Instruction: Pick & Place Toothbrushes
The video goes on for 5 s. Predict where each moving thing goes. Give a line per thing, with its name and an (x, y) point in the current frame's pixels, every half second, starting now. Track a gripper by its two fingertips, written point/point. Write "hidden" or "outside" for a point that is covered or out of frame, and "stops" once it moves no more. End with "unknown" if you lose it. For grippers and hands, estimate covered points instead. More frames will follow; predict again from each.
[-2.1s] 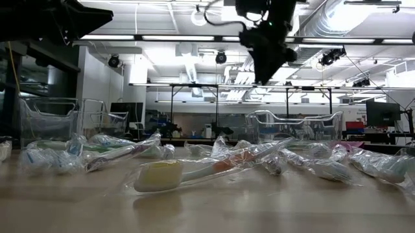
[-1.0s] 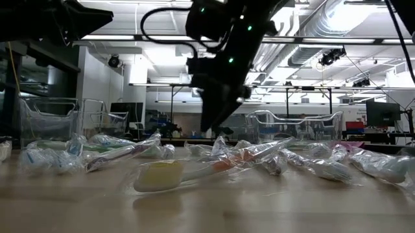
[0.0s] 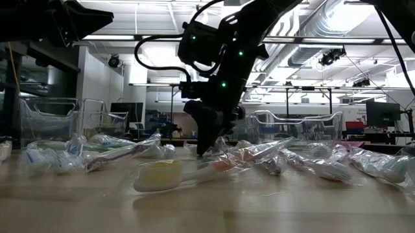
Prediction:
wrapped green toothbrush: (217, 153) (214, 153) (210, 142) (207, 120) (215, 86) (229, 51) (233, 27) (272, 71) (285, 82) (296, 97) (289, 131)
wrapped orange toothbrush: (209, 167) (210, 167) (212, 166) (207, 166) (198, 167) stops
wrapped toothbrush: (220, 149) (220, 149) (219, 145) (228, 140) (233, 145) (217, 157) stops
robot's right gripper: (201, 154)/(208, 151) (203, 154)/(204, 154) (187, 140)/(188, 140) (176, 106)/(177, 106) (190, 80)/(190, 80) (200, 21)/(200, 22) (211, 21)/(211, 22) (253, 72)/(253, 72) (269, 82)/(269, 82) (283, 101)/(283, 100) (282, 102)/(283, 101)

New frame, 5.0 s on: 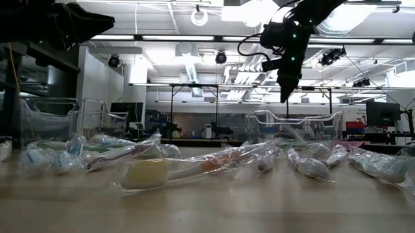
wrapped green toothbrush: (289, 131) (285, 140) stops
wrapped orange toothbrush: (244, 152) (244, 152) (244, 152) (244, 152) (244, 152) (244, 152) (244, 152) (244, 153) (238, 147) (207, 117) (187, 86)
wrapped orange toothbrush: (197, 167) (197, 167) (197, 167) (197, 167) (197, 167) (197, 167) (197, 167) (196, 168) (194, 169) (187, 173) (184, 176)
wrapped toothbrush: (217, 157) (217, 157) (217, 157) (217, 157) (217, 157) (217, 157) (217, 157) (216, 157) (214, 157) (205, 157) (200, 157)
robot's right gripper: (282, 102)/(283, 101) (278, 99)/(285, 97) (261, 86)/(270, 92) (253, 93)/(265, 96) (236, 119)/(249, 124) (233, 135)/(247, 138) (235, 125)/(245, 126) (239, 150)/(250, 148) (241, 153)/(246, 152) (225, 136)/(226, 136) (173, 85)/(173, 85)

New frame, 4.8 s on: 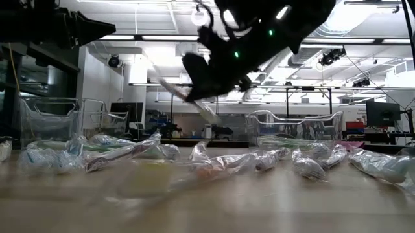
wrapped orange toothbrush: (188, 99) (185, 68) (181, 36) (179, 19) (179, 22) (177, 24) (177, 26) (172, 38) (148, 65) (119, 83) (102, 93)
robot's left gripper: (113, 28)/(114, 30) (114, 19)/(114, 20) (134, 16)/(131, 16) (151, 3)/(143, 1) outside outside outside (155, 7)/(154, 7) (141, 39)/(140, 40) (116, 61)/(116, 61) (104, 69)/(104, 69)
robot's right gripper: (187, 99)/(188, 99) (173, 62)/(173, 62) (178, 34)/(178, 34) (177, 15)/(177, 15) (176, 19)/(176, 19) (174, 19)/(175, 19) (174, 21)/(176, 21) (174, 9)/(185, 14) (184, 14)/(198, 17) (184, 18)/(198, 20) (185, 32)/(198, 33)

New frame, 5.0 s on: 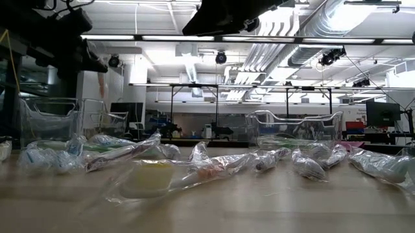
wrapped orange toothbrush: (102, 93) (101, 96) (101, 112) (100, 135) (99, 140) stops
wrapped orange toothbrush: (184, 176) (184, 176) (184, 176) (184, 176) (184, 176) (184, 176) (184, 176) (184, 176) (187, 176) (206, 179) (200, 181)
wrapped purple toothbrush: (270, 159) (270, 159) (270, 159) (270, 159) (270, 159) (270, 159) (270, 159) (270, 159) (269, 159) (270, 160) (265, 134)
robot's left gripper: (104, 69)/(104, 69) (103, 68)/(104, 74) (94, 64)/(99, 73) (94, 64)/(99, 72) (97, 64)/(101, 73) stops
robot's right gripper: (185, 32)/(198, 33) (185, 32)/(198, 33) (185, 33)/(198, 34) (186, 34)/(198, 35) (200, 52)/(213, 50) (251, 97)/(252, 101) (297, 130)/(272, 127) (282, 156)/(255, 148) (280, 158)/(263, 154) (272, 156)/(271, 156) (268, 132)/(268, 132)

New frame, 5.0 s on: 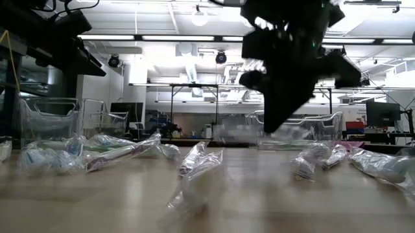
wrapped purple toothbrush: (265, 134) (284, 95) (335, 62) (386, 30) hidden hidden hidden hidden hidden hidden hidden
robot's right gripper: (268, 132)/(268, 132) (290, 92)/(290, 92) (336, 69)/(336, 70) (413, 31)/(412, 31) outside outside outside outside outside (403, 81)/(389, 82) (340, 106)/(318, 104)

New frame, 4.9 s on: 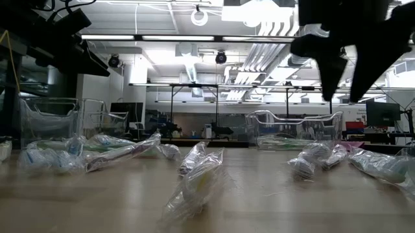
wrapped purple toothbrush: (316, 152) (316, 152) (316, 152) (316, 152) (316, 152) (316, 152) (317, 152) (321, 152) (319, 144) (315, 133) (326, 101)
wrapped toothbrush: (303, 166) (303, 166) (303, 166) (303, 166) (303, 166) (303, 166) (302, 166) (285, 164) (269, 162) (261, 161) (261, 161)
wrapped dark-handled toothbrush: (335, 156) (335, 156) (335, 156) (335, 156) (335, 156) (335, 156) (335, 156) (328, 159) (322, 159) stops
robot's right gripper: (349, 104)/(326, 102) (329, 121)/(304, 120) (331, 139)/(304, 135) (327, 140)/(300, 136) (338, 150)/(311, 143) (333, 150)/(308, 142) (329, 149)/(313, 144) (328, 162)/(316, 158) (322, 158)/(318, 156) (318, 144)/(315, 143) (319, 109)/(316, 109)

